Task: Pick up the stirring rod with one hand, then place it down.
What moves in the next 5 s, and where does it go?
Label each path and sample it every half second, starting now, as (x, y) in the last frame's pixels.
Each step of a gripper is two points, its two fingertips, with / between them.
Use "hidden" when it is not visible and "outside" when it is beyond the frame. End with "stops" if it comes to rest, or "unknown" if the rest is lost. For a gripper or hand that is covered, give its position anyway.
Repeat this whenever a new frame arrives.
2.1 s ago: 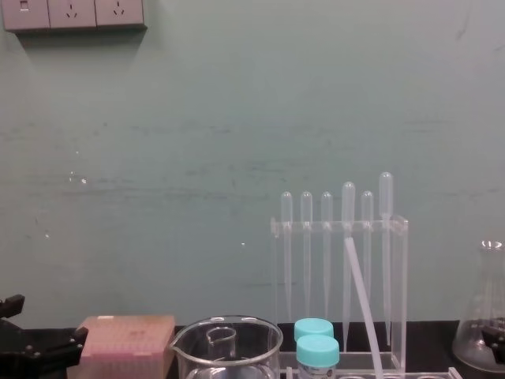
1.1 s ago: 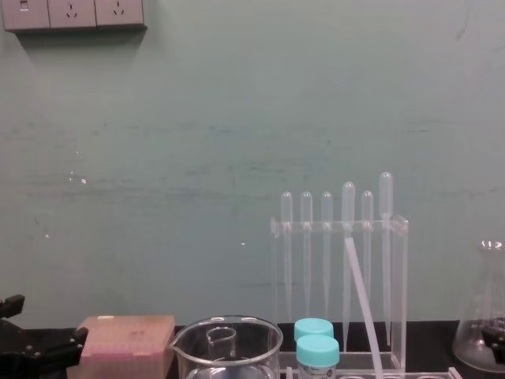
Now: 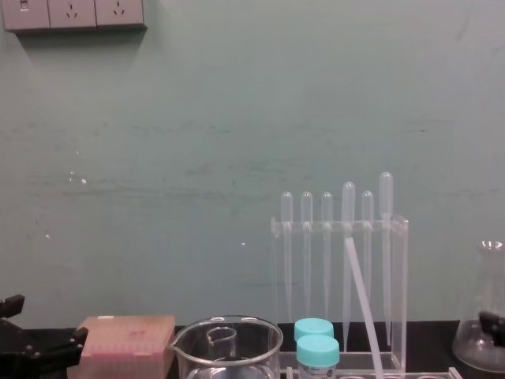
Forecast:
white plastic stirring rod: (372, 341) (372, 341) (372, 341) (372, 341) (372, 341) (372, 341) (374, 336) (383, 316) (399, 235) (418, 139) (423, 109)
right black gripper: (481, 321)/(503, 295) (411, 289)/(446, 265) (346, 295)/(378, 263) (330, 299)/(363, 270) (318, 302)/(350, 276) (326, 296)/(343, 280) (338, 285)/(343, 280) (347, 259)/(352, 255) (369, 174)/(374, 171) (395, 74)/(399, 72) (402, 43)/(406, 42)

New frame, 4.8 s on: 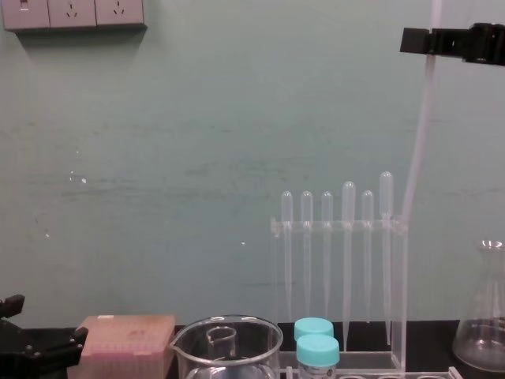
white plastic stirring rod: (424, 107) (423, 112) (421, 118) (419, 123) (416, 130) (414, 135) (413, 144) (406, 215) (397, 261) (388, 297) (379, 326)
right black gripper: (402, 40)/(406, 39) (400, 48)/(404, 47) (398, 55)/(402, 54) (395, 62)/(399, 61) (392, 68)/(396, 68) (390, 73)/(394, 72) (387, 84)/(391, 82) (377, 156)/(381, 153) (366, 203)/(370, 199) (354, 241)/(359, 236) (345, 272)/(350, 267)

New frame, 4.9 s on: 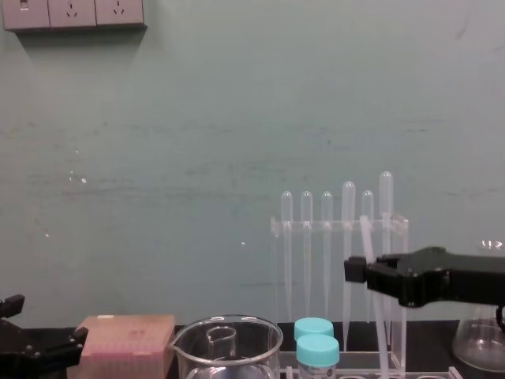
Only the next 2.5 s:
white plastic stirring rod: (380, 324) (377, 330) (373, 336) (372, 341) (372, 344) (372, 346)
right black gripper: (346, 271)/(350, 266) (341, 278)/(351, 270) (337, 286)/(351, 275) (342, 287)/(363, 272) (362, 277)/(394, 259) (377, 269)/(419, 249)

